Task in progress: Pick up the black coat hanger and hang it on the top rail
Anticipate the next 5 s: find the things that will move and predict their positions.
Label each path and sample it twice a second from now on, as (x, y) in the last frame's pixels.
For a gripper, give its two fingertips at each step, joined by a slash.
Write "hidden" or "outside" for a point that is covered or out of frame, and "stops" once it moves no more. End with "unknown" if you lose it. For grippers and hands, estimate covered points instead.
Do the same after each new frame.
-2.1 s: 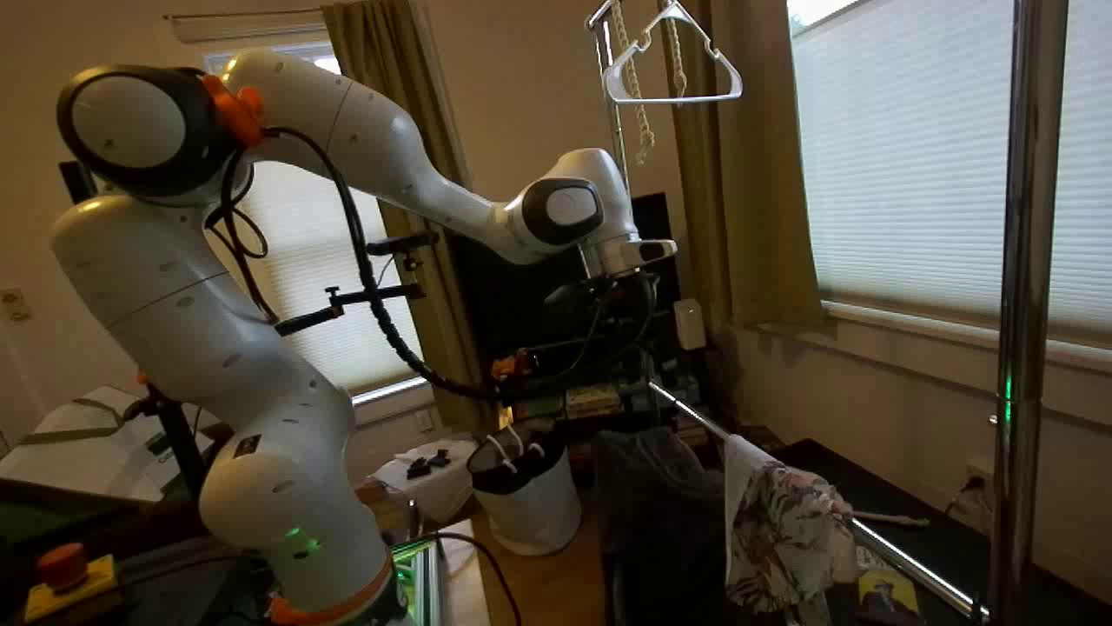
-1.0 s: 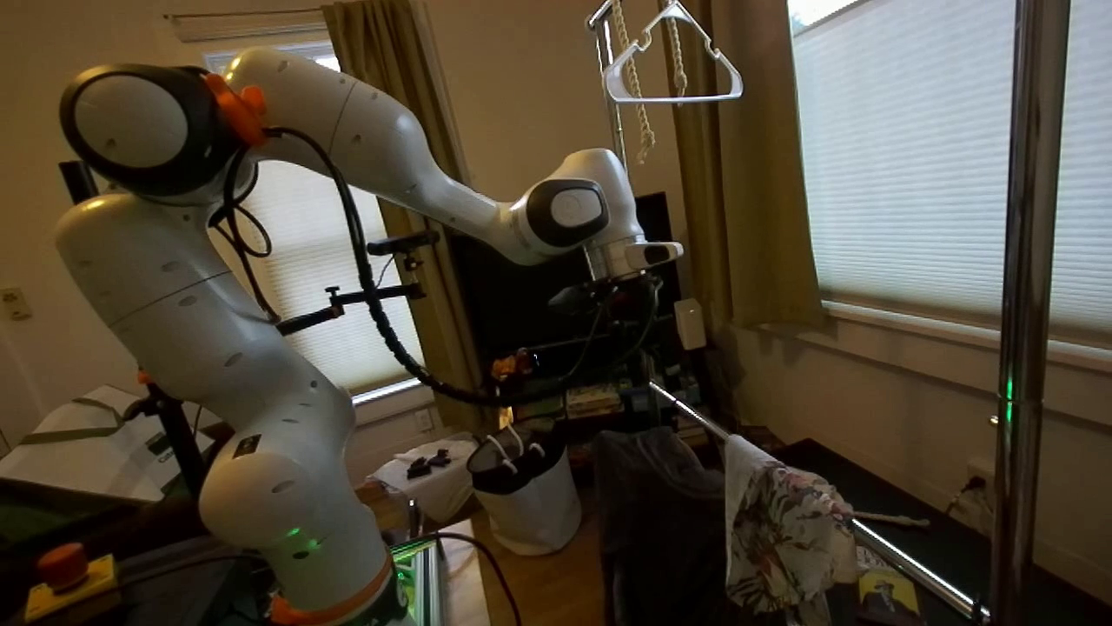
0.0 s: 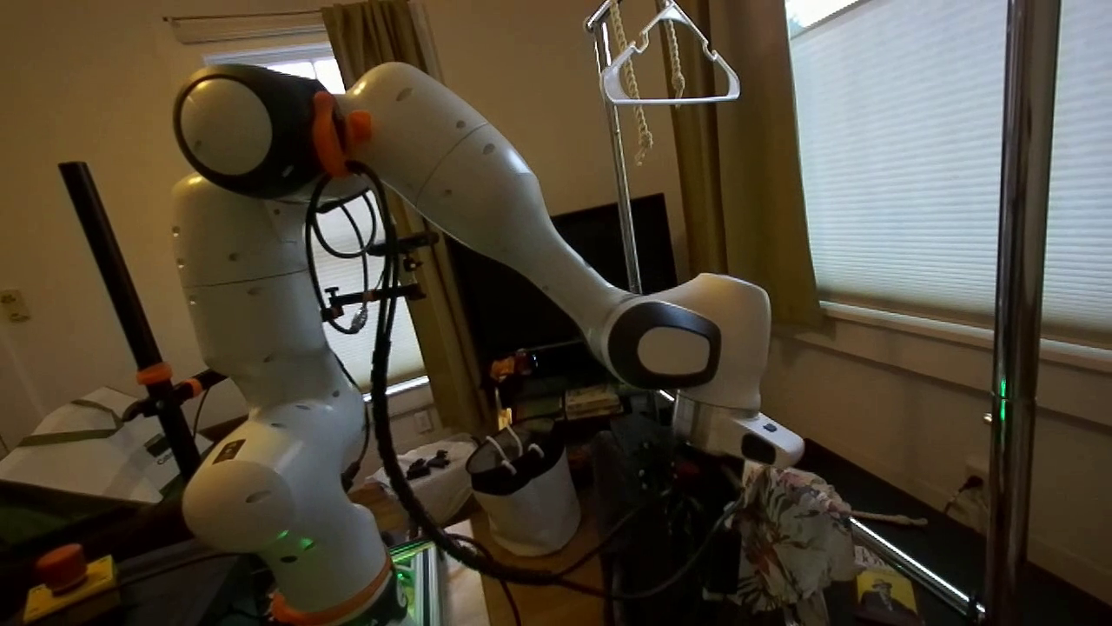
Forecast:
gripper: (706, 616)/(678, 565) (711, 599)/(681, 551) outside outside outside outside outside outside outside outside outside

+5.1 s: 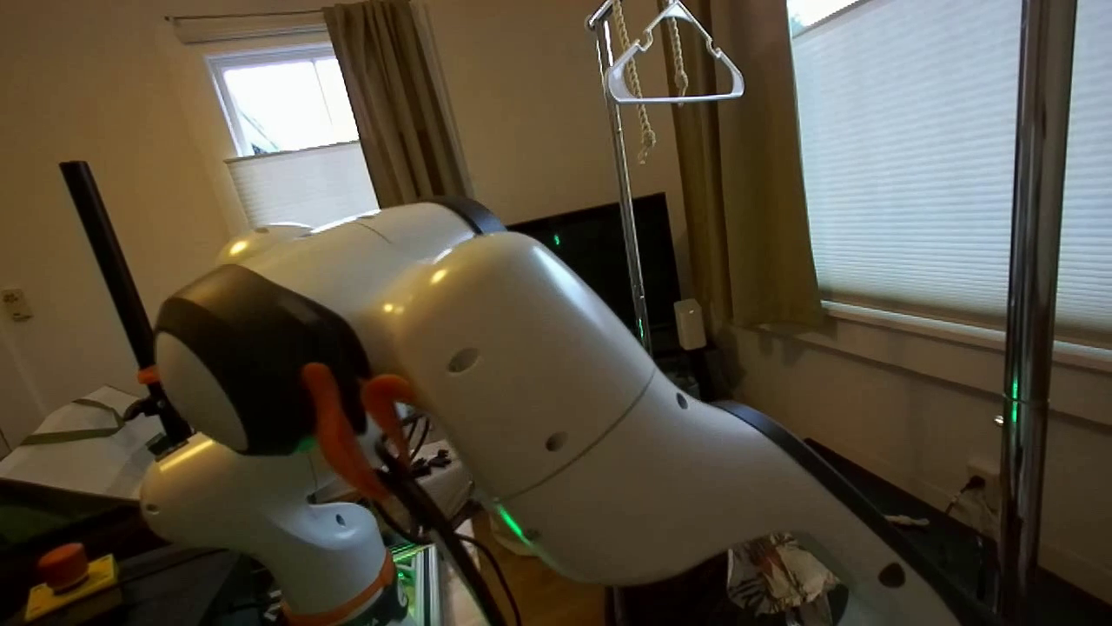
black coat hanger: hidden (926, 616) hidden hidden hidden hidden (1036, 181) hidden hidden hidden hidden
gripper: outside outside outside outside outside outside (1010, 412)/(989, 409) (1030, 332)/(1009, 330) outside outside outside

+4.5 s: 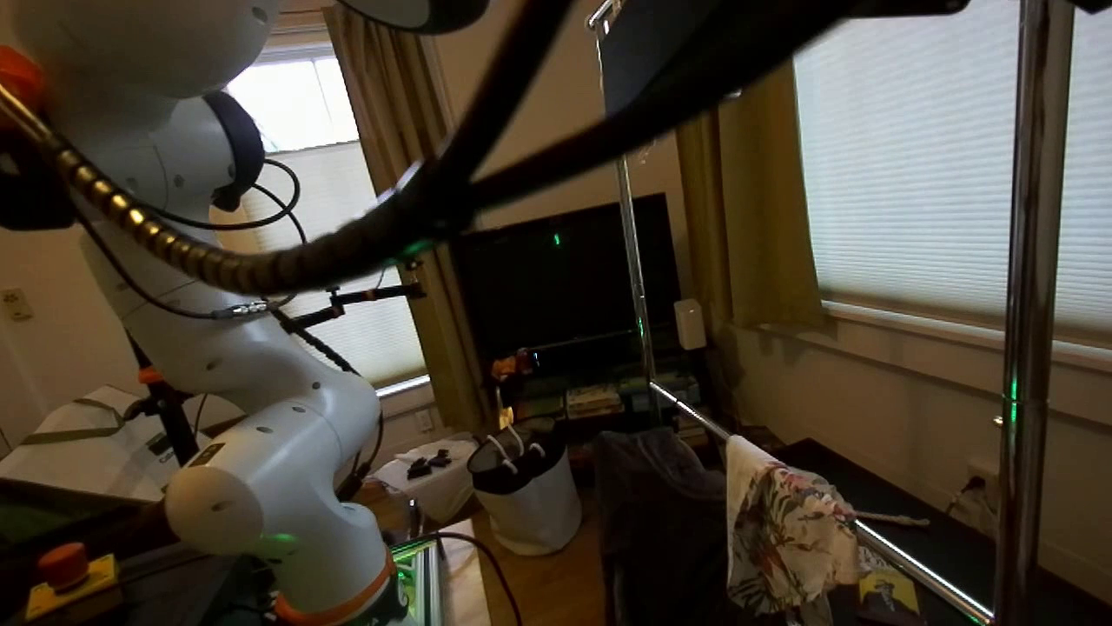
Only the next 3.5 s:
gripper: outside outside outside outside outside outside/(1066, 32) outside/(935, 347) (918, 582)/(780, 508)

